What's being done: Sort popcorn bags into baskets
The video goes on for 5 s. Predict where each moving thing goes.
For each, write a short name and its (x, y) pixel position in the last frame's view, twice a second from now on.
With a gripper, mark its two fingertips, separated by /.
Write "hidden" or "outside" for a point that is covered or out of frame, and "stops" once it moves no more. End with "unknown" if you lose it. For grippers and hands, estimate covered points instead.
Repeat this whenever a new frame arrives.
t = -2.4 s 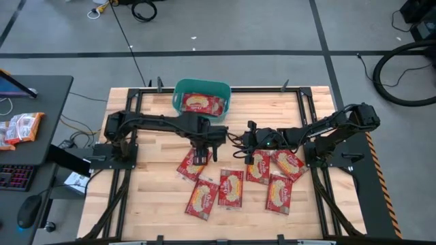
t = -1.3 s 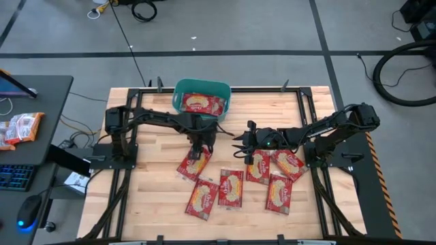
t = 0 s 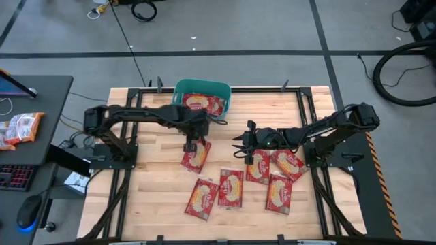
red popcorn bag: (196, 155) (203, 126) (208, 103) (209, 91) (204, 92) (206, 94) (203, 98) (201, 100) (200, 103) stops
robot's left gripper: (199, 136)/(199, 136) (197, 123)/(197, 123) (199, 98)/(199, 98) (201, 82)/(201, 82) (213, 83)/(213, 83) (214, 91)/(214, 91) (199, 93)/(199, 93) (190, 95)/(191, 95) (182, 97)/(184, 98) (200, 129)/(201, 133) (202, 162)/(201, 168)

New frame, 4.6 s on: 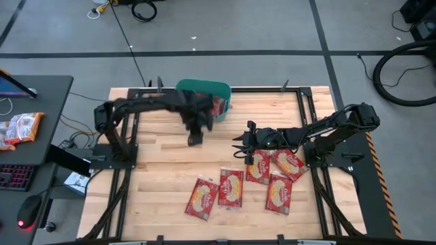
red popcorn bag: (202, 199) (202, 199) (203, 199) (202, 199) (193, 170) (191, 155) (191, 152) stops
robot's left gripper: (201, 137)/(201, 142) (201, 167)/(200, 173) (201, 190)/(199, 197) (201, 191)/(199, 197) (185, 166)/(184, 172) (191, 163)/(190, 169) (175, 157)/(174, 163) (170, 156)/(170, 162) (171, 155)/(171, 161) stops

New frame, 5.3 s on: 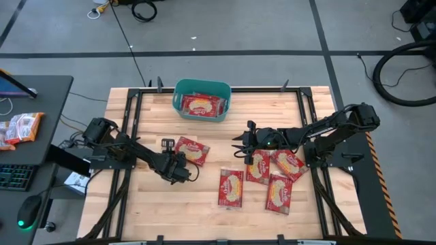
red popcorn bag: (192, 150) (195, 150) (198, 149) (201, 148) (202, 149) (203, 149) (203, 150) (204, 150) (205, 133) (206, 115) (207, 107)
robot's left gripper: (171, 153)/(171, 154) (176, 151)/(176, 151) (181, 150)/(181, 150) (182, 150)/(182, 150) (182, 150)/(182, 150) (187, 150)/(188, 158) (199, 146)/(200, 154) (199, 150)/(199, 151) (194, 143)/(194, 145) (196, 121)/(196, 122) (202, 103)/(202, 104)
robot's right gripper: (231, 145)/(232, 140) (231, 148)/(231, 143) (218, 161)/(218, 154) (211, 159)/(211, 150) (211, 152)/(211, 151) (211, 151)/(211, 151) (210, 152)/(210, 151) (210, 153)/(210, 152) (212, 152)/(213, 145) (230, 138)/(232, 130) (234, 137)/(237, 128)

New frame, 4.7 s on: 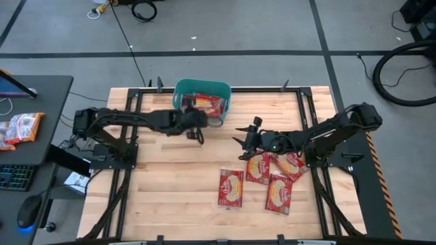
red popcorn bag: (206, 108) (208, 106) (208, 104) (207, 103) (205, 101) (203, 99) stops
robot's left gripper: (200, 111)/(200, 113) (200, 102)/(200, 104) (202, 100)/(202, 105) (202, 104)/(203, 112) (198, 104)/(200, 111) (212, 132)/(211, 140) (216, 156)/(215, 163) (223, 169)/(221, 177) (223, 173)/(221, 181) (221, 172)/(220, 180) (222, 165)/(220, 173)
robot's right gripper: (233, 137)/(235, 129) (233, 137)/(236, 129) (233, 138)/(236, 130) (233, 138)/(236, 130) (233, 139)/(235, 130) (233, 141)/(235, 132) (239, 160)/(239, 152) (244, 182)/(244, 174) (245, 192)/(243, 185) (236, 189)/(234, 181) (234, 191)/(232, 183)

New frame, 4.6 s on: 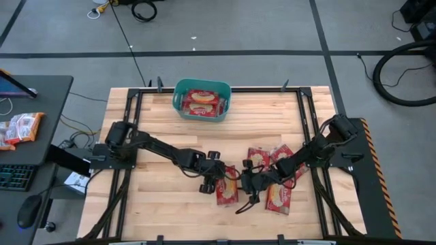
red popcorn bag: (226, 186) (225, 187) (223, 188) (222, 188) (222, 186) (222, 183) (219, 174) (214, 153) (209, 133) (203, 117) (196, 108)
robot's left gripper: (220, 172)/(219, 180) (222, 164)/(221, 172) (214, 173)/(211, 181) (217, 177)/(213, 185) (216, 177)/(213, 185) (217, 175)/(214, 183) (212, 166)/(211, 175) (202, 150)/(203, 159) (188, 136)/(191, 145) (180, 137)/(183, 146) (179, 136)/(181, 145)
robot's right gripper: (235, 188)/(234, 181) (232, 190)/(230, 182) (236, 191)/(233, 183) (238, 192)/(234, 185) (232, 193)/(229, 187) (229, 191)/(228, 189) (229, 184)/(229, 183) (220, 164)/(220, 164) (210, 141)/(210, 141) (205, 116)/(205, 116) (200, 105)/(200, 105)

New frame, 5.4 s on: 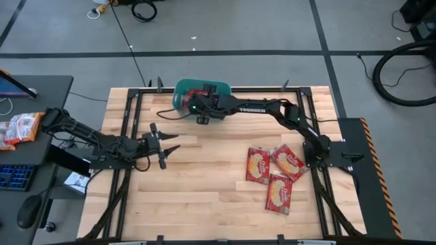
red popcorn bag: (258, 166) (258, 166) (258, 166) (258, 166) (258, 166) (258, 166) (258, 166) (258, 166) (238, 168) (212, 169) (207, 169)
robot's left gripper: (179, 136)/(181, 145) (179, 134)/(181, 144) (179, 134)/(181, 144) (179, 135)/(181, 144) (179, 135)/(181, 144) (179, 135)/(181, 144) (178, 135)/(181, 144) (180, 140)/(182, 149) (180, 139)/(182, 148) (182, 146)/(183, 155) (191, 149)/(191, 157)
robot's right gripper: (201, 101)/(201, 100) (199, 105)/(199, 102) (193, 106)/(194, 101) (207, 121)/(208, 115) (224, 142)/(224, 136) (238, 164)/(237, 158) (248, 168)/(246, 162) (263, 161)/(262, 155) (241, 166)/(241, 160) (229, 163)/(228, 157) (227, 170)/(225, 164)

